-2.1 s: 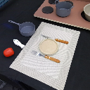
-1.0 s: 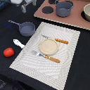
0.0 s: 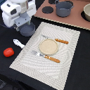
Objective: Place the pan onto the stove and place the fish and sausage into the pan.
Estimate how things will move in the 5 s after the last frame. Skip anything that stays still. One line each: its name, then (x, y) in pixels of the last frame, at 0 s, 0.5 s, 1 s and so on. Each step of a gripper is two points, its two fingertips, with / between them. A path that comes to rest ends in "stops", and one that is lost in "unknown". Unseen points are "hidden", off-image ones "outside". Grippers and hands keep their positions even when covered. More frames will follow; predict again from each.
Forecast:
gray frying pan: (26, 29) (26, 29) (26, 29) (26, 29) (26, 29) (26, 28) (27, 26) (31, 14) (36, 10) (41, 6) (46, 2)
gripper: (18, 29)/(28, 23) (16, 32)/(25, 27) (15, 33)/(24, 28) (15, 34)/(24, 29) (16, 33)/(23, 30) (20, 32)/(21, 31) (21, 28)/(21, 28) (25, 16)/(25, 16) (32, 8)/(32, 8) (37, 4)/(38, 4) (42, 5)/(42, 4)

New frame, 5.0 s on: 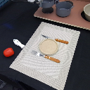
gray frying pan: (46, 2) (46, 4) (47, 6) (47, 6) stops
gripper: (42, 5)/(42, 4) (44, 6)/(44, 6) (43, 9)/(43, 9) (43, 10)/(43, 10) (43, 7)/(45, 6) (39, 8)/(46, 4) (33, 13)/(43, 8) (26, 20)/(37, 16) (16, 29)/(28, 25) (9, 34)/(23, 29) (10, 37)/(22, 33)

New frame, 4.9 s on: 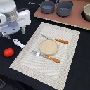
white toy fish: (19, 44) (19, 44) (19, 44) (19, 44) (19, 44) (21, 40) (23, 36) (28, 26) (35, 14) (42, 5) (45, 2)
gripper: (10, 36)/(22, 32) (10, 41)/(22, 35) (13, 43)/(24, 38) (14, 45)/(25, 40) (14, 45)/(25, 40) (18, 44)/(23, 41) (20, 41)/(23, 39) (26, 25)/(29, 23) (35, 12)/(38, 11) (41, 4)/(44, 3) (44, 0)/outside

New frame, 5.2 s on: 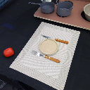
white toy fish: (47, 0) (47, 2) (46, 5) (46, 8) stops
gripper: outside (46, 1)/outside (46, 4)/(48, 2) (45, 4)/(49, 0) (42, 4)/outside (37, 8)/(45, 3) (31, 15)/(40, 10) (21, 25)/(31, 19) (10, 37)/(22, 30) (4, 46)/(14, 37) (2, 50)/(6, 39)

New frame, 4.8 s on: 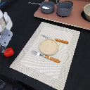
red toy tomato: (9, 52) (9, 52) (9, 52) hidden hidden hidden hidden hidden (28, 29) (32, 23) (39, 14)
gripper: (3, 48)/(9, 38) (3, 51)/(3, 40) (7, 50)/(4, 40) (9, 52)/(6, 42) (13, 54)/(9, 44) (11, 55)/(8, 46) (11, 54)/(9, 47) (14, 53)/(12, 47) (27, 40)/(25, 34) (36, 24)/(33, 19) (44, 14)/(41, 10)

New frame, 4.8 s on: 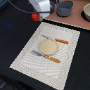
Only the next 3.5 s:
red toy tomato: (36, 17) (42, 9) (46, 3) (46, 2) (45, 2) (46, 3) (48, 4) (50, 5)
gripper: (41, 17)/(38, 13) (48, 9)/(44, 6) (51, 4)/(47, 0) (50, 2)/outside (49, 3)/outside (49, 2)/outside (50, 1)/outside outside

